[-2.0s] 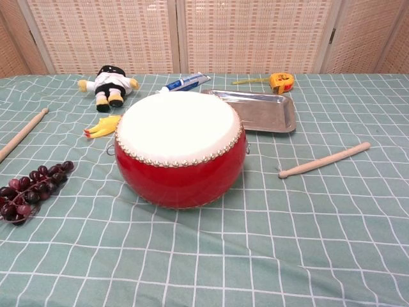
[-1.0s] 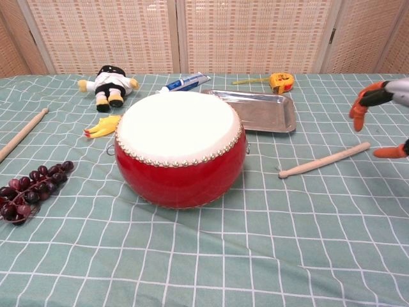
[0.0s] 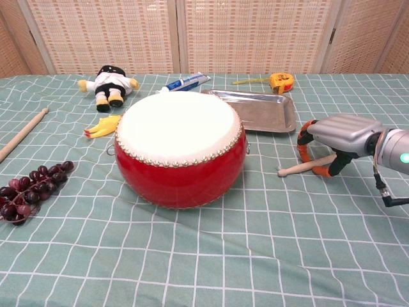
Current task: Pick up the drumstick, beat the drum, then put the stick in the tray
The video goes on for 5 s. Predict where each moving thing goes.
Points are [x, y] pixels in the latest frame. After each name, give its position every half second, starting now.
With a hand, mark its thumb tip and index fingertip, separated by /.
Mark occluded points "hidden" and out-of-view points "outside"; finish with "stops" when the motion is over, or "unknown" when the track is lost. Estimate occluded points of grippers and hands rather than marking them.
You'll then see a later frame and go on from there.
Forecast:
wooden drumstick: [324, 161] [310, 132] [320, 89] [330, 92] [332, 108] [339, 114] [339, 117] [330, 116] [321, 122] [321, 119] [298, 106]
five-fingered robot hand: [313, 169]/[307, 162] [304, 133]/[299, 125] [323, 84]/[316, 73] [339, 78]/[330, 73] [334, 93]/[324, 88] [322, 111]/[318, 106] [305, 138]/[324, 132] [289, 152]/[330, 145] [295, 135]/[328, 141] [295, 133]/[329, 138] [284, 127]/[317, 124]

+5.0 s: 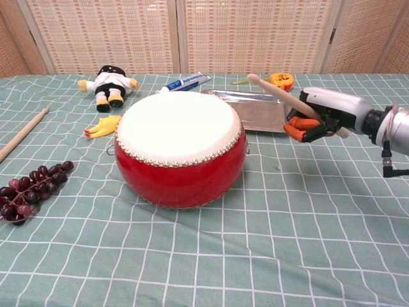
wooden drumstick: [298, 106] [262, 86] [254, 93] [242, 76] [245, 92] [235, 69] [241, 79] [244, 88] [246, 83] [245, 78] [249, 89]
five-fingered robot hand: [284, 127]/[317, 124] [270, 105]/[292, 96] [266, 106]/[282, 97] [253, 95]/[273, 84] [258, 105]/[274, 95] [246, 88]/[267, 79] [251, 95]/[272, 86] [255, 101]/[275, 91] [252, 90]/[272, 82] [251, 90]/[273, 81] [255, 97]/[274, 88]

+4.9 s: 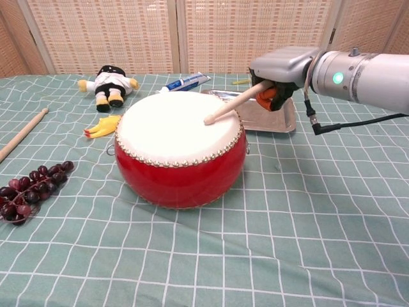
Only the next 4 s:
wooden drumstick: [251, 93] [242, 72] [241, 65] [266, 67] [257, 83] [244, 95] [251, 113] [254, 120] [254, 121]
five-fingered robot hand: [257, 100]/[275, 91] [247, 84]/[270, 76] [248, 78]/[269, 70] [272, 80]/[288, 72] [263, 100]/[273, 89] [250, 110]/[251, 96] [247, 109]/[242, 88] [275, 97]/[262, 69] outside

